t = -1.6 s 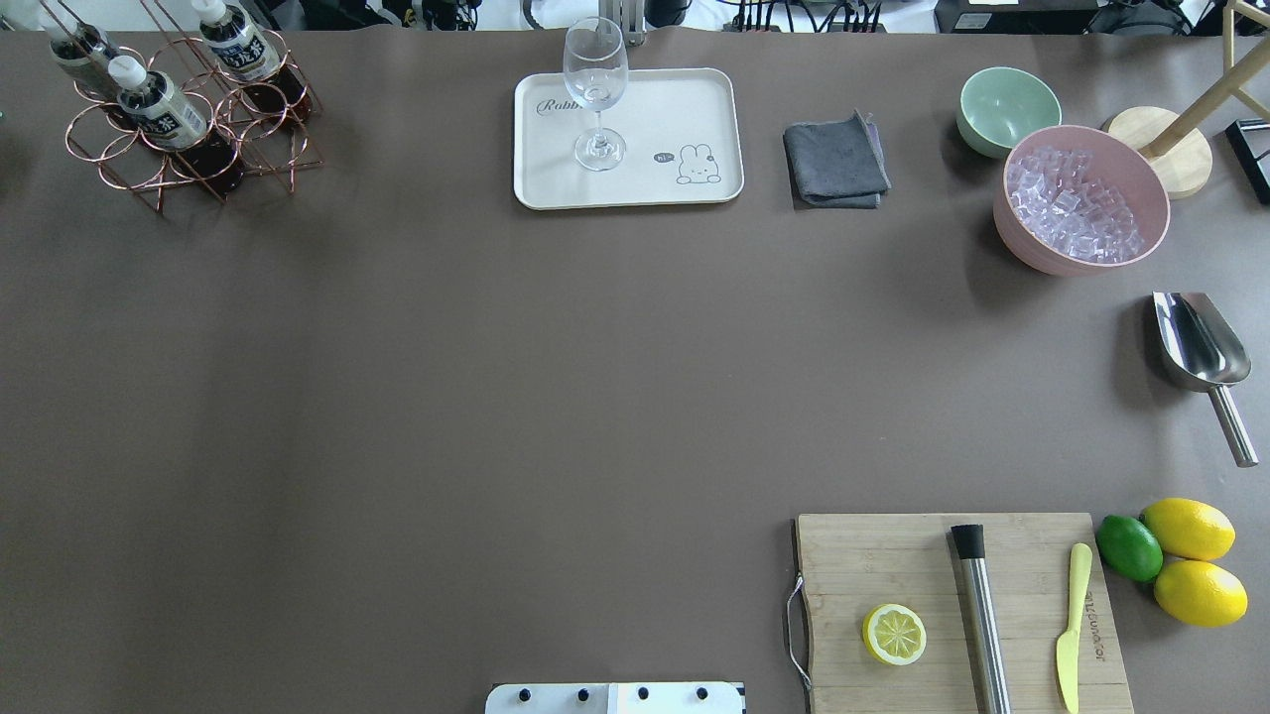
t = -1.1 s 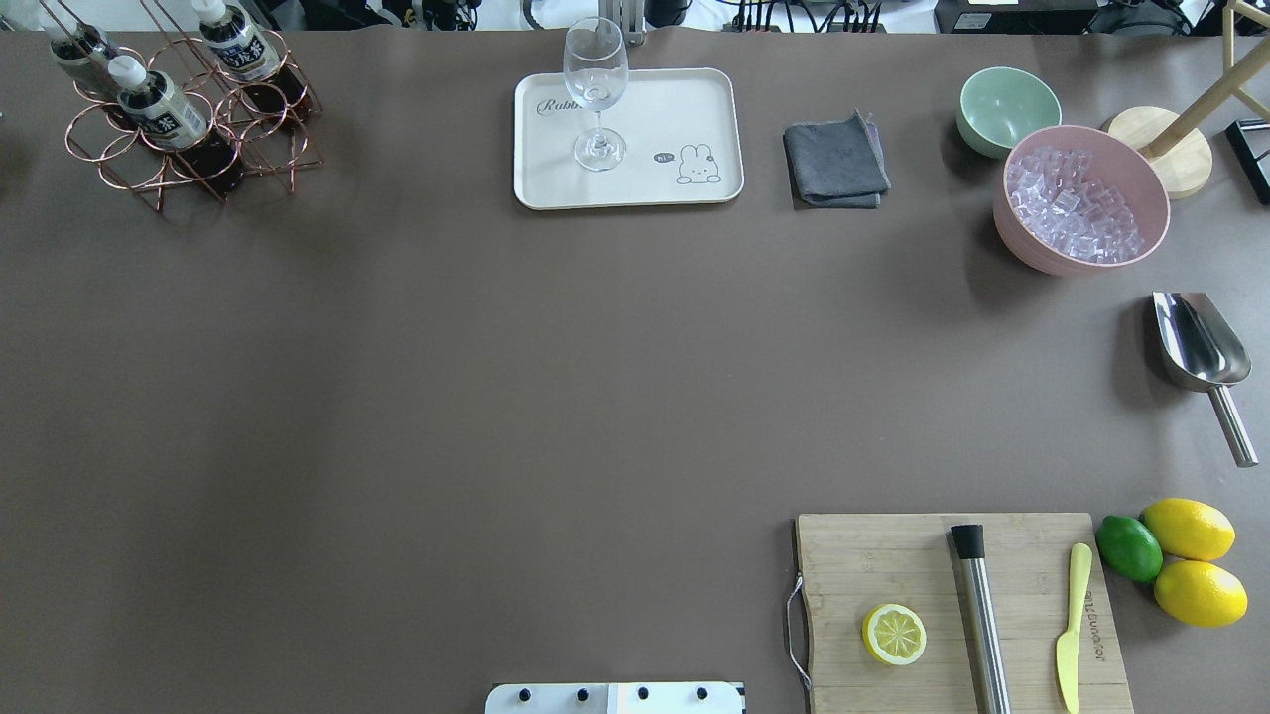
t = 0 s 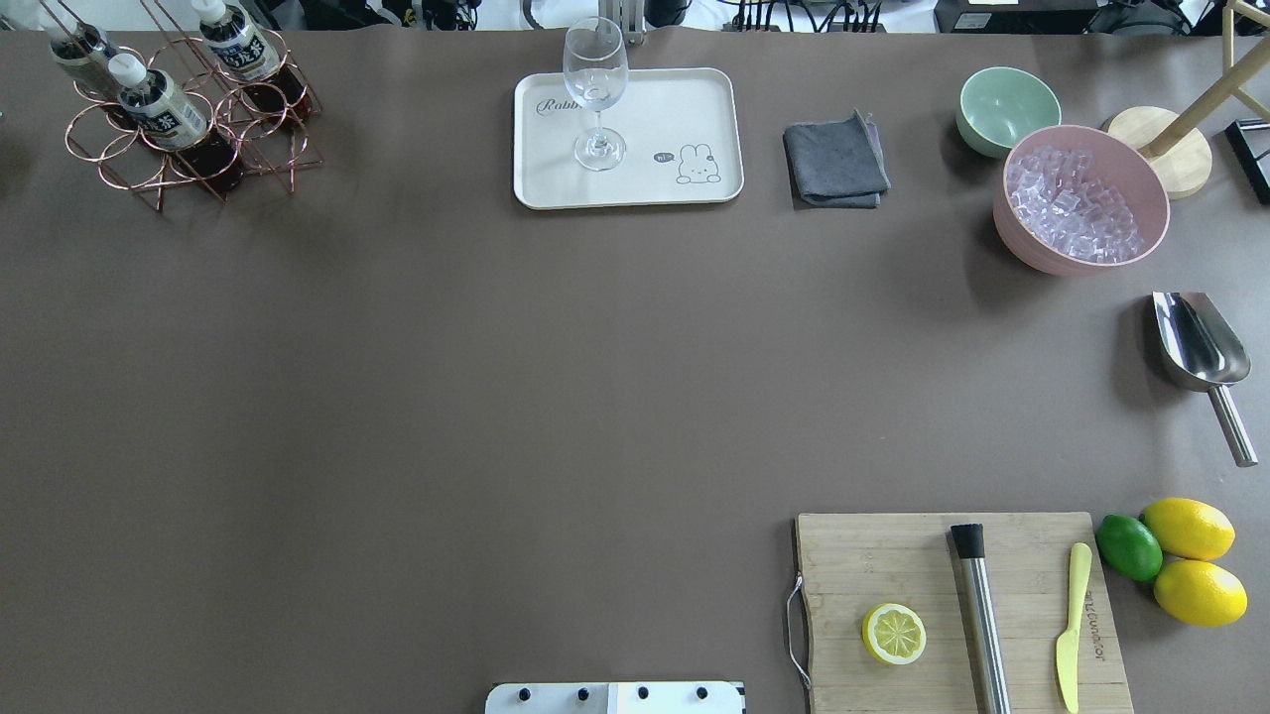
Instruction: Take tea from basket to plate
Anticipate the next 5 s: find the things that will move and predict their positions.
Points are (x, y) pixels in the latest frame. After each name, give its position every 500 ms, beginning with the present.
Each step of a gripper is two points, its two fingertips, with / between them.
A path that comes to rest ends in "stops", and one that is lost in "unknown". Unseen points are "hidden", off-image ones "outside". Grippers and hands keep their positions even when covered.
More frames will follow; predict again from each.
copper wire basket: (190, 119) (190, 119) (190, 119) (190, 119) (190, 119) (190, 119) (181, 116) (159, 98) (123, 114) (110, 171) (108, 208)
tea bottle with white cap: (250, 58) (250, 58) (250, 58) (250, 58) (250, 58) (250, 58) (244, 55) (230, 36) (200, 45) (182, 96) (176, 128)
tea bottle with white cap: (177, 125) (177, 125) (177, 125) (177, 125) (177, 125) (177, 125) (168, 120) (145, 100) (96, 116) (72, 175) (78, 211)
tea bottle with white cap: (99, 71) (99, 71) (99, 71) (99, 71) (99, 71) (99, 71) (89, 68) (65, 50) (22, 66) (5, 128) (6, 175)

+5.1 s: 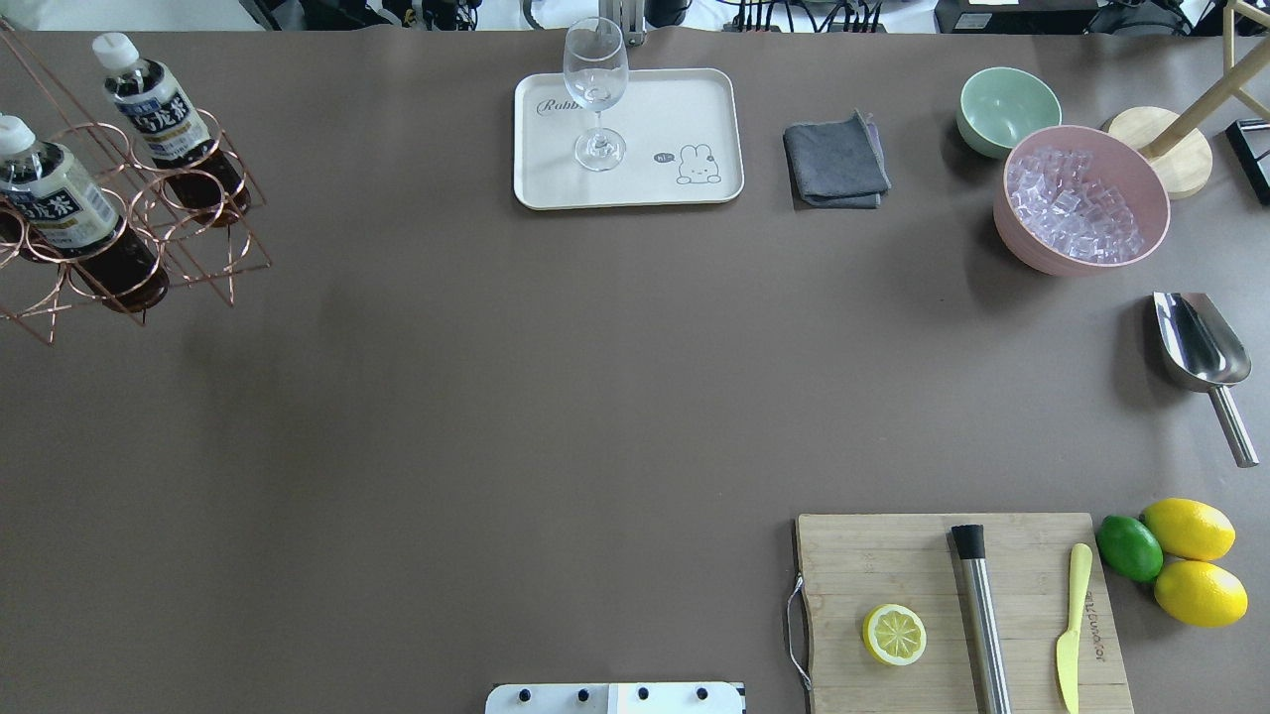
copper wire basket: (107, 214) (141, 236) (293, 266) (455, 295) (496, 308) (533, 341) (570, 374) stops
tea bottle with white cap: (175, 133) (232, 164) (379, 197) (532, 229) (572, 244) (610, 281) (649, 318) (655, 326) stops
tea bottle with white cap: (79, 216) (126, 240) (283, 277) (448, 315) (490, 331) (528, 368) (566, 405) stops
tea bottle with white cap: (6, 182) (37, 188) (197, 217) (366, 248) (410, 262) (446, 299) (481, 336) (487, 342) stops
robot's left gripper: outside (151, 54)/(151, 77) (355, 146)/(355, 170) (422, 195)/(422, 218) (496, 240)/(496, 264) (538, 270)/(539, 294) stops
robot's right gripper: outside outside outside outside (1210, 197)/outside (1039, 194)/(1119, 229) (888, 191)/(969, 231) (796, 159)/(875, 204) (698, 207)/(774, 248) (654, 264)/(723, 298) (633, 284)/(695, 314)

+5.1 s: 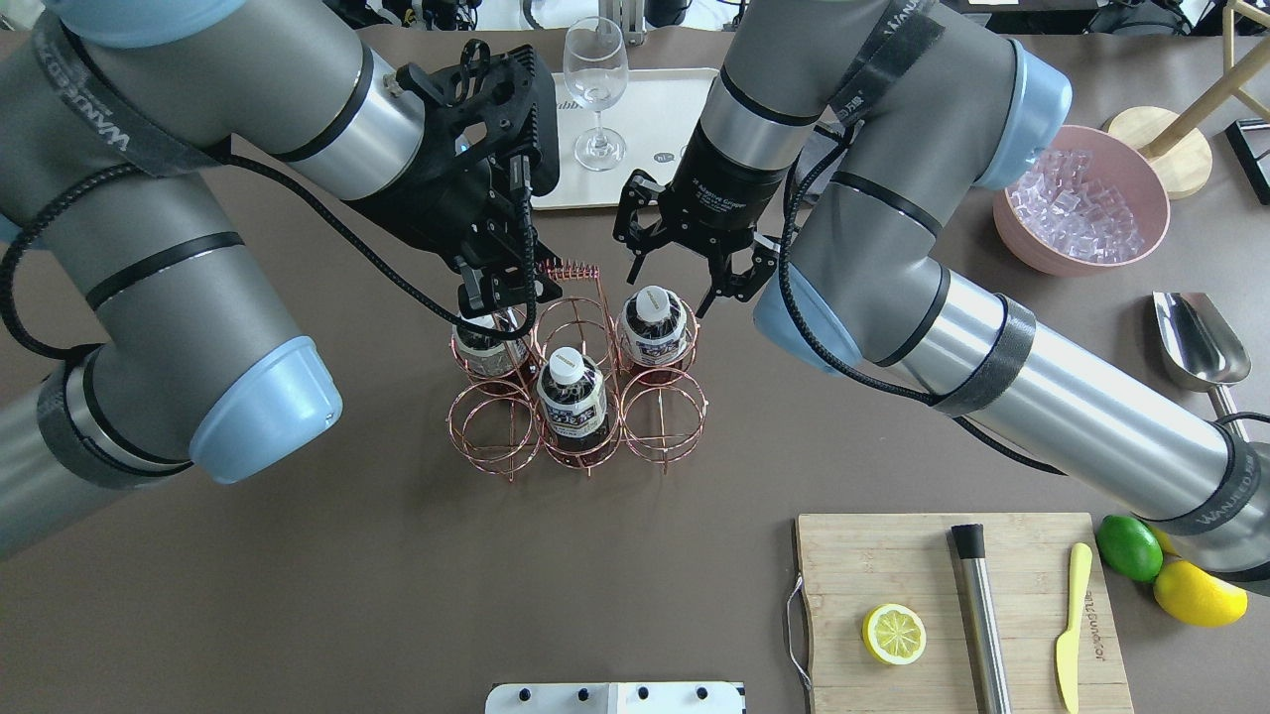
copper wire basket: (575, 381) (575, 381) (575, 381) (576, 378) (577, 373) (577, 373) (577, 372) (572, 356) (552, 294) (443, 240) (303, 201)
tea bottle with white cap: (655, 333) (654, 333) (653, 333) (654, 309) (656, 214) (686, 133) (708, 93) (713, 88) (716, 84) (710, 84) (700, 91)
tea bottle with white cap: (574, 403) (574, 403) (574, 403) (575, 400) (577, 397) (577, 397) (576, 395) (566, 379) (537, 321) (417, 261) (264, 212)
tea bottle with white cap: (490, 343) (490, 343) (490, 343) (488, 345) (486, 347) (486, 347) (485, 345) (477, 325) (445, 267) (328, 212) (184, 166)
robot's left gripper: (547, 273)/(548, 296) (547, 273)/(548, 296) (548, 273)/(549, 296) (548, 273)/(549, 296) (546, 273)/(547, 296) (546, 272)/(547, 296) (546, 267)/(547, 291) (527, 241)/(528, 266) (443, 148)/(446, 174) (269, 51)/(270, 78) outside/(105, 12)
robot's right gripper: (632, 288)/(692, 316) (629, 300)/(674, 321) (632, 306)/(663, 321) (642, 269)/(674, 285) (657, 147)/(691, 169) (698, 57)/(730, 75) (712, 28)/(743, 37) (707, 42)/(735, 46) (712, 41)/(740, 43) (695, 42)/(723, 44) (684, 55)/(713, 57)

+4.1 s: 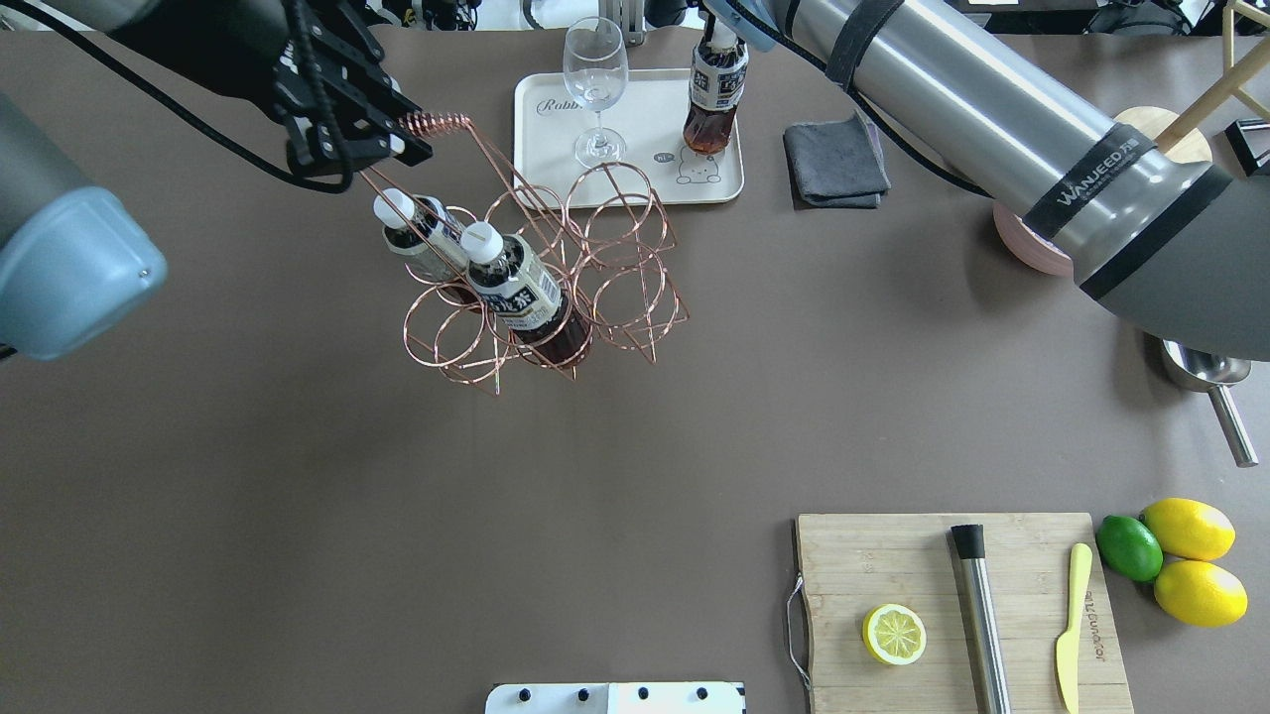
copper wire basket: (544, 268) (403, 229) (263, 189) (130, 151) (112, 129) (71, 87) (80, 44) (117, 44) (148, 60) (179, 76) (198, 87)
tea bottle with white cap: (716, 79) (707, 86) (697, 93) (689, 99) stops
tea bottle with white cap: (526, 296) (373, 247) (221, 198) (76, 152) (60, 132) (20, 98) (48, 52) (85, 52) (119, 66) (154, 79) (173, 91)
tea bottle with white cap: (431, 244) (287, 199) (143, 154) (8, 111) hidden hidden hidden (22, 12) (56, 23) (90, 33) (110, 41)
robot's left gripper: (395, 115)/(397, 141) (223, 31)/(224, 57) outside outside outside outside outside outside outside outside outside
robot's right gripper: (708, 38)/(736, 40) (691, 46)/(719, 47) (675, 54)/(716, 56) (656, 33)/(737, 37) (795, 114)/(880, 118) (1137, 216)/(1224, 207) outside outside outside outside outside

